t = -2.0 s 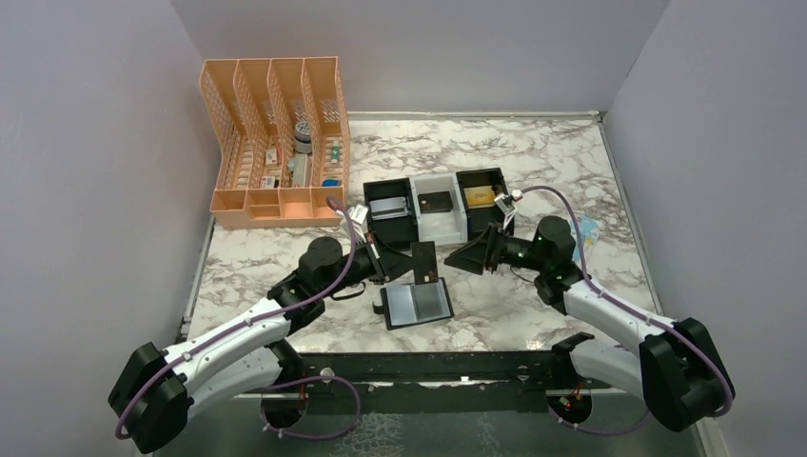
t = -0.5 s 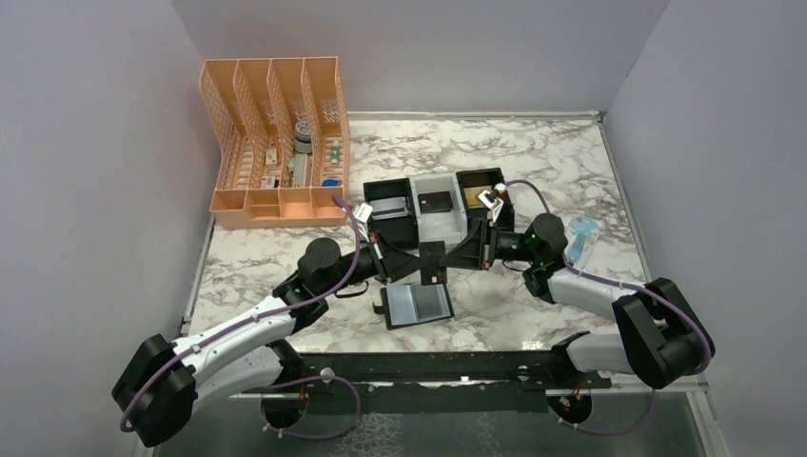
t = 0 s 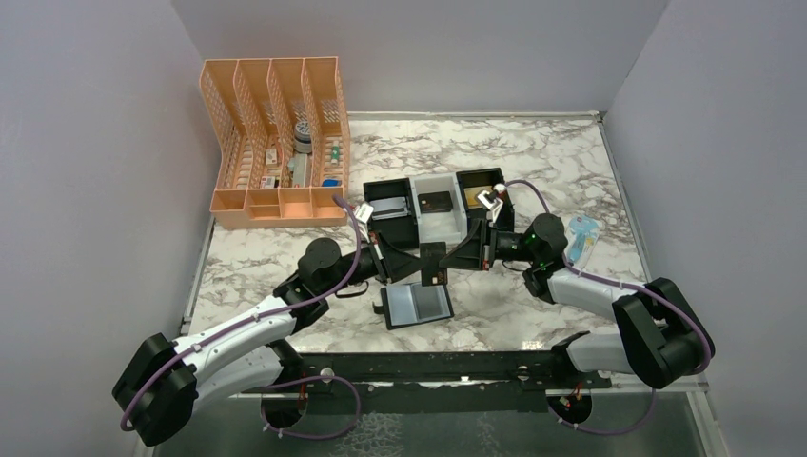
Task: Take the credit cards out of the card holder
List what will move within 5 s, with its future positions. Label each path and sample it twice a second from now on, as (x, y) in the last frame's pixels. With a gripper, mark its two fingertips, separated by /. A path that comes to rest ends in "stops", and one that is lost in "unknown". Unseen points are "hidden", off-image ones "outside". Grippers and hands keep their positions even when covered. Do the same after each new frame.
black credit card: (434, 263) (435, 264) (439, 251) (448, 228) (452, 205) (441, 205) hidden hidden hidden hidden hidden
robot's left gripper: (427, 261)/(427, 261) (427, 262)/(428, 262) (412, 265)/(430, 267) (382, 261)/(411, 260) (368, 274)/(401, 271) (362, 272)/(396, 271) stops
robot's right gripper: (439, 263)/(438, 263) (439, 264)/(439, 263) (442, 257)/(442, 257) (454, 227)/(455, 226) (456, 206)/(457, 205) (444, 198)/(445, 197) (438, 194)/(439, 193) (436, 196)/(436, 195) (434, 195)/(434, 192) (431, 199)/(433, 193) (431, 205)/(433, 196)

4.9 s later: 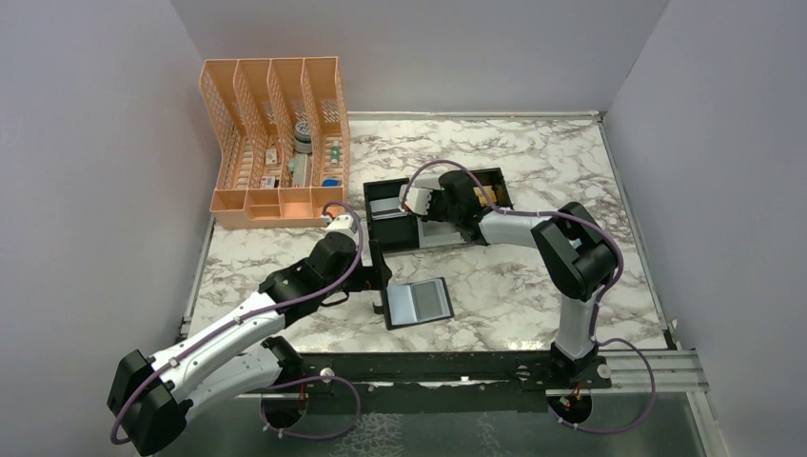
robot's left gripper: (356, 272)/(390, 272) (356, 271)/(390, 271) (356, 271)/(390, 271) (357, 272)/(391, 273) (358, 274)/(392, 274) (369, 276)/(400, 277) (392, 294)/(417, 293) (390, 300)/(411, 299) (392, 307)/(403, 307) (385, 311)/(396, 312) (387, 312)/(391, 312)
robot's right gripper: (431, 204)/(433, 196) (430, 205)/(432, 195) (431, 207)/(433, 196) (429, 209)/(433, 192) (427, 205)/(433, 186) (430, 206)/(452, 189) (435, 242)/(450, 241) (434, 279)/(443, 279) (431, 290)/(439, 291) (433, 295)/(441, 296) (432, 297)/(440, 298)

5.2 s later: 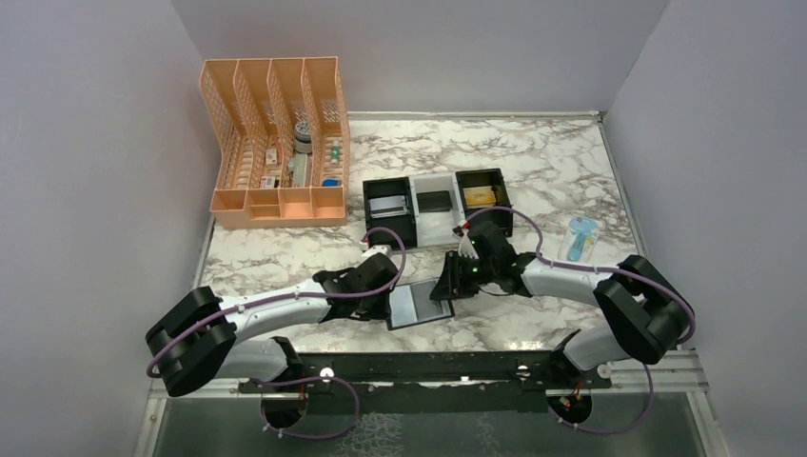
robot's left gripper: (386, 312)/(390, 312) (387, 312)/(389, 312) (387, 311)/(389, 311) (388, 309)/(391, 310) (390, 308)/(392, 308) (390, 305)/(393, 306) (383, 300)/(390, 300) (378, 289)/(411, 287) (390, 279)/(414, 276) (399, 287)/(409, 286) (390, 299)/(398, 298)
robot's right gripper: (431, 296)/(437, 297) (430, 295)/(434, 296) (427, 295)/(430, 297) (421, 293)/(424, 294) (413, 294)/(417, 295) (408, 297)/(413, 300) (411, 292)/(417, 295) (417, 293)/(424, 295) (423, 297)/(429, 297) (422, 299)/(426, 299) (418, 298)/(422, 297)

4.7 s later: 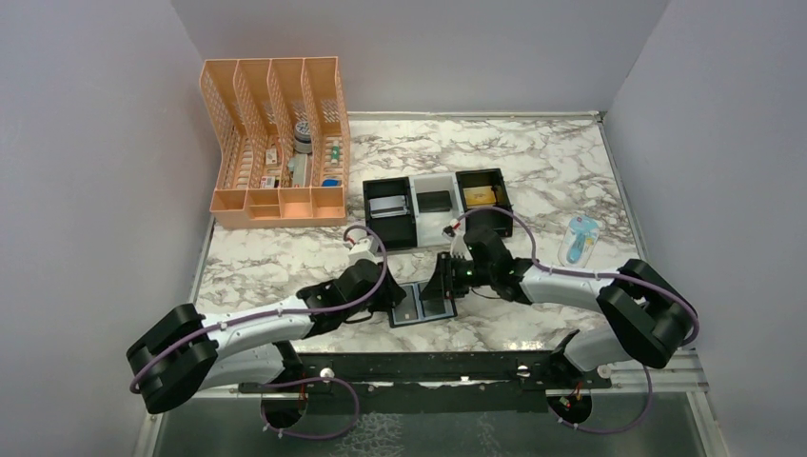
robot's left gripper: (396, 293)/(405, 292) (391, 299)/(398, 298) (392, 293)/(399, 292) (398, 301)/(402, 301) (396, 301)/(399, 301) (395, 301)/(398, 301) (395, 302)/(399, 302) (395, 306)/(400, 306) (392, 309)/(395, 309) stops

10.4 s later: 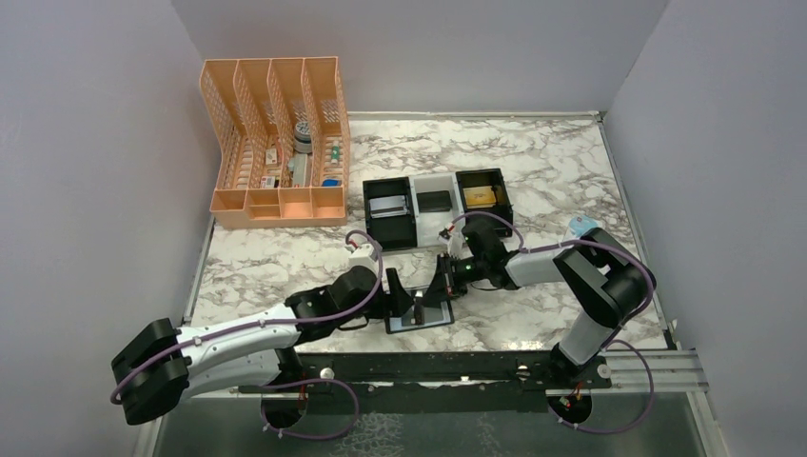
robot's left gripper: (389, 300)/(412, 300) (415, 296)/(423, 295) (411, 303)/(414, 303) (410, 307)/(410, 307) (408, 311)/(408, 311) (401, 312)/(401, 312) stops

